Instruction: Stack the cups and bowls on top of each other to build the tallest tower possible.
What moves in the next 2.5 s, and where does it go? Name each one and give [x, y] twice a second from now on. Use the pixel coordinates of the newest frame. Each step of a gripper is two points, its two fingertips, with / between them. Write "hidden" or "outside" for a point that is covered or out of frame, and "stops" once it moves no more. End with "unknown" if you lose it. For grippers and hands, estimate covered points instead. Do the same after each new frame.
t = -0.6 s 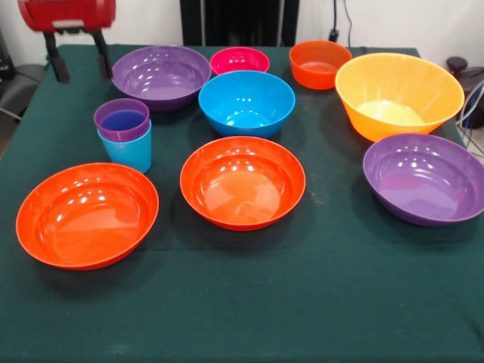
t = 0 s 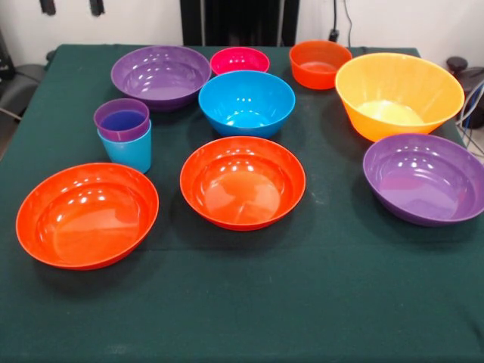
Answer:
gripper: [102, 5]/[67, 4] [161, 1]/[127, 1] [193, 10]/[163, 12] [159, 15]/[131, 14] [144, 24]/[119, 22] [172, 19]/[150, 17]

